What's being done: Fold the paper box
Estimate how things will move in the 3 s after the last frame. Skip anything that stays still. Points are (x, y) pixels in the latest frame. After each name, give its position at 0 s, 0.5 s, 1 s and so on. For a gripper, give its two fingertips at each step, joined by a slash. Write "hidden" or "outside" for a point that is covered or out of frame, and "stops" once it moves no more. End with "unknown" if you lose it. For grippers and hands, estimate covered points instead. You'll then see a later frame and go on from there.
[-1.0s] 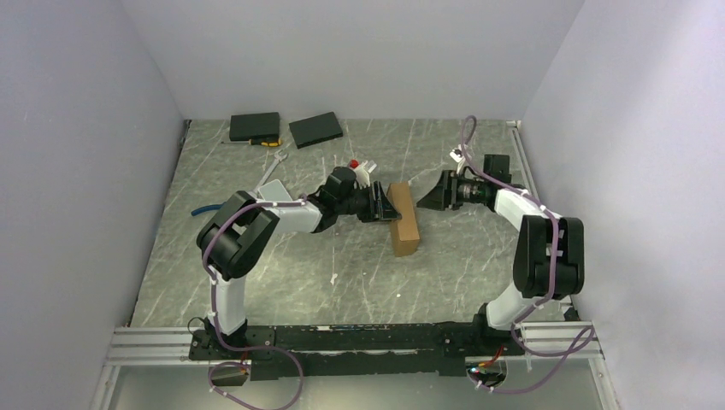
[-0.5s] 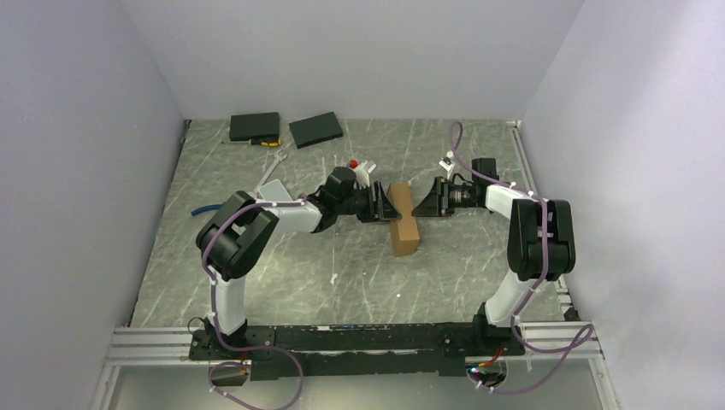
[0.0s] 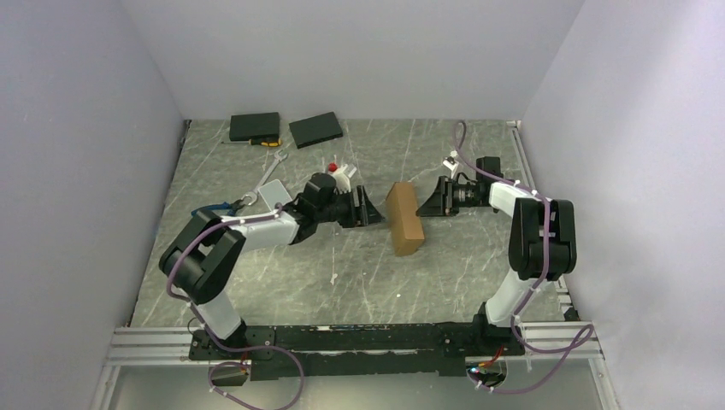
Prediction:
robot's left gripper: (370, 220)/(384, 219) (357, 229)/(372, 227) (361, 213)/(369, 211) (372, 216)/(378, 215) (365, 228)/(372, 226) (380, 236)/(387, 234) (317, 201)/(343, 203)
robot's right gripper: (417, 212)/(421, 213) (425, 223)/(430, 224) (432, 216)/(432, 216) (413, 207)/(413, 207) (424, 221)/(424, 221) (420, 229)/(420, 229) (465, 186)/(497, 169)

